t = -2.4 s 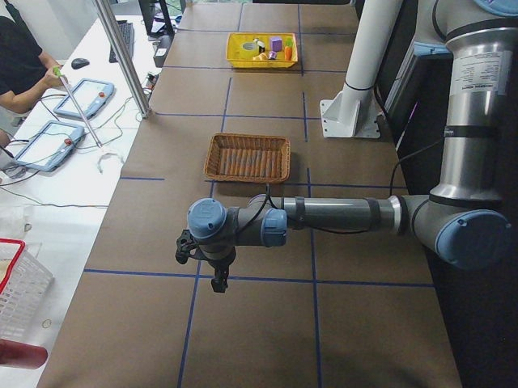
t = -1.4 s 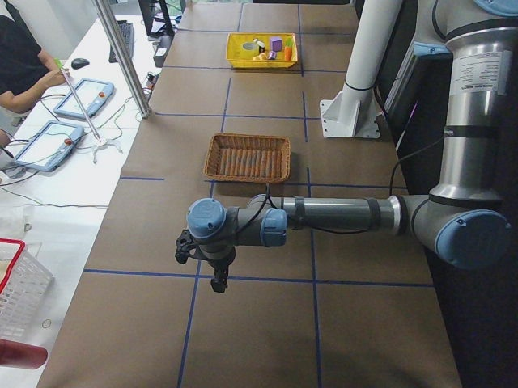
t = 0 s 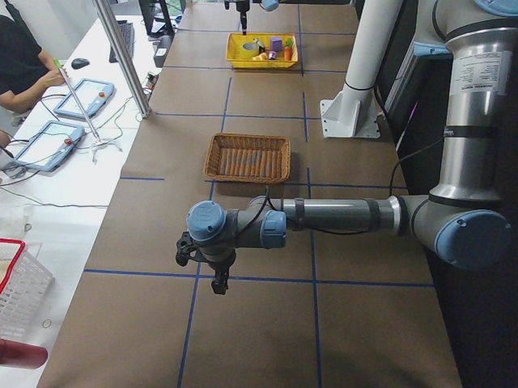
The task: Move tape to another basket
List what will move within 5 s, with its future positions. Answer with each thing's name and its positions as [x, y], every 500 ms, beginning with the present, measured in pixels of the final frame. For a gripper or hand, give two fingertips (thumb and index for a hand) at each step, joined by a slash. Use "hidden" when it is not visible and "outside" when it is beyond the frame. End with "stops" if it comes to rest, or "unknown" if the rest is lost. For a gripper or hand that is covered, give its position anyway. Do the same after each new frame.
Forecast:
yellow tape roll: [249, 50] [249, 50] [249, 50] [248, 50] [246, 48] [242, 39] [239, 34] [239, 36] [242, 42] [246, 44] [250, 46]
hand on the left: [61, 70]/[66, 75] [60, 70]/[66, 74] [60, 70]/[66, 74] [60, 70]/[66, 74] [60, 70]/[66, 74] [60, 70]/[66, 74] [60, 70]/[67, 74] [54, 69]/[60, 74] [42, 67]/[47, 74] outside outside
hand on the right: [58, 65]/[63, 70] [58, 65]/[63, 70] [58, 65]/[63, 70] [58, 65]/[63, 70] [58, 65]/[63, 70] [58, 65]/[63, 70] [58, 65]/[63, 70] [53, 65]/[58, 71] [44, 65]/[51, 74] outside outside
robot's left gripper: [225, 287]/[231, 258] [225, 287]/[231, 258] [226, 287]/[231, 258] [225, 287]/[231, 258] [225, 287]/[231, 258] [225, 287]/[231, 258] [216, 276]/[222, 248] [203, 238]/[208, 213] [214, 191]/[213, 169] [228, 150]/[222, 128] [241, 129]/[232, 108]
robot's right gripper: [244, 35]/[244, 28] [247, 43]/[246, 36] [248, 49]/[246, 41] [248, 50]/[246, 43] [247, 48]/[246, 46] [242, 39]/[242, 37] [238, 29]/[238, 28] [240, 37]/[240, 36] [244, 43]/[244, 43] [248, 52]/[249, 52] [252, 53]/[253, 54]

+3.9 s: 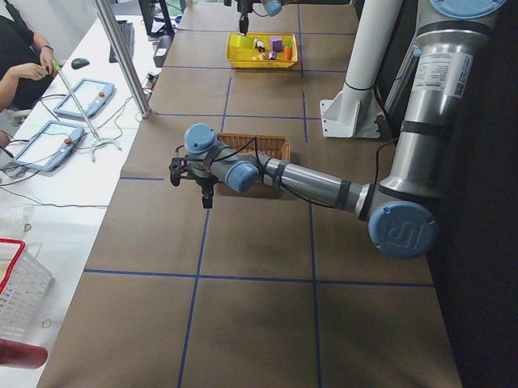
yellow tape roll: [241, 41] [245, 43] [249, 45] [253, 47] [260, 45] [273, 49] [286, 52] [292, 55] [295, 57] stops
robot's left gripper: [210, 205]/[211, 182] [224, 158]/[219, 137] [237, 134]/[229, 113] [247, 119]/[237, 98] [256, 104]/[245, 84] [268, 87]/[258, 67] [279, 73]/[269, 53] [286, 67]/[276, 48] [291, 63]/[281, 45] [293, 61]/[283, 43] [294, 60]/[284, 42]
robot's right gripper: [243, 42]/[244, 42] [246, 49]/[247, 50] [251, 53]/[252, 54] [254, 52]/[255, 53] [260, 52]/[262, 54] [273, 53]/[274, 56] [287, 59]/[288, 63] [295, 63]/[296, 66] [297, 65]/[297, 69] stops

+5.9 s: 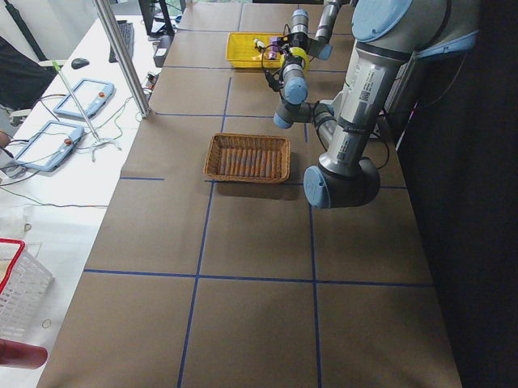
yellow tape roll: [295, 61] [292, 62] [289, 63] [273, 80] [257, 95] [253, 111] [250, 126] [247, 140] [251, 148] [254, 155] [257, 161]
robot's left gripper: [290, 55]/[287, 49] [290, 53]/[288, 48] [285, 56]/[283, 51] [269, 72]/[267, 67] [255, 91]/[254, 86] [240, 106]/[240, 101] [239, 121]/[239, 116] [250, 137]/[251, 133] [259, 148]/[260, 145] [258, 154]/[259, 150] [246, 156]/[250, 141]
robot's right gripper: [297, 65]/[299, 73] [296, 60]/[300, 74] [292, 58]/[296, 73] [269, 53]/[272, 64] [247, 51]/[246, 55] [235, 47]/[234, 45] [238, 36]/[236, 27] [241, 22]/[238, 12] [243, 10]/[239, 1] [244, 3]/outside outside

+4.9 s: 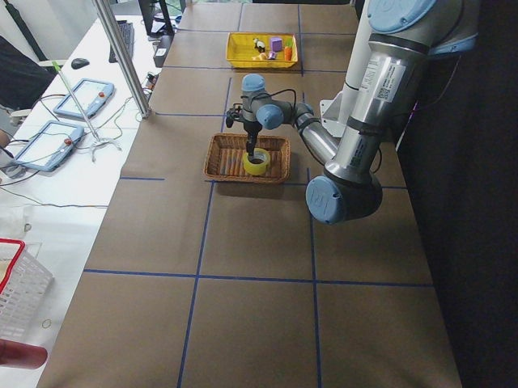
hand on the left: outside outside outside outside outside [51, 65]/[62, 80] [57, 64]/[67, 77] [63, 64]/[71, 74] stops
robot's left gripper: [251, 156]/[254, 144] [230, 158]/[234, 142] [216, 185]/[223, 167] [216, 236]/[223, 212] [216, 270]/[223, 243] [223, 281]/[227, 252] stops

